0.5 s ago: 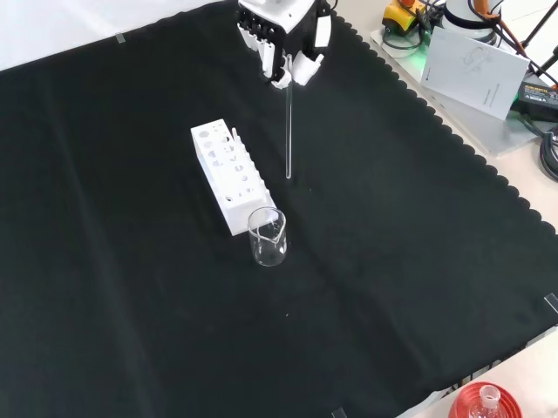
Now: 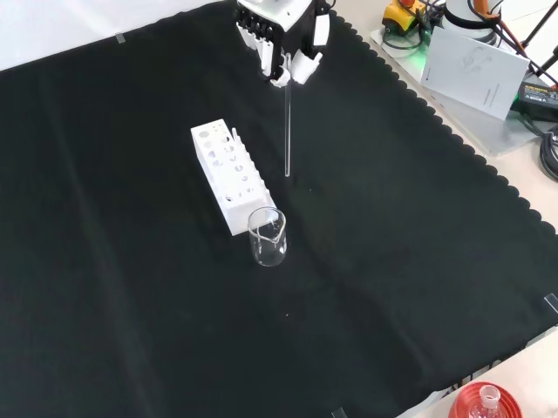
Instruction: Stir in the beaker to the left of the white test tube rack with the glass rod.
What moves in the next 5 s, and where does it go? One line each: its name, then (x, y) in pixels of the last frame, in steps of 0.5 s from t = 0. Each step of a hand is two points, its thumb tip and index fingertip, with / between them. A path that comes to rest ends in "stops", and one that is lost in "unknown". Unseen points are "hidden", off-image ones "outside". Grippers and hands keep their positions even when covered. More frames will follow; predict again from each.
glass rod: (288, 115) (285, 116) (282, 118) (277, 138) (276, 162) (268, 172) (258, 180) (257, 188) (254, 193) (261, 189) (270, 192)
white five-fingered robot hand: (296, 77)/(281, 83) (293, 77)/(278, 83) (290, 77)/(276, 83) (285, 99)/(269, 104) (282, 125)/(268, 132) (271, 138)/(257, 144) (262, 148)/(249, 154) (261, 159)/(248, 165) (256, 165)/(243, 172) (262, 160)/(249, 167) (274, 165)/(261, 172)

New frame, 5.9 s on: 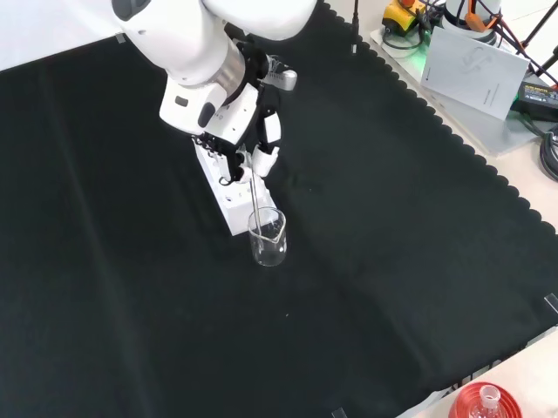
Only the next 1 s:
glass rod: (255, 199) (257, 193) (260, 187)
white five-fingered robot hand: (258, 171)/(245, 178) (261, 164)/(248, 170) (264, 157)/(251, 163)

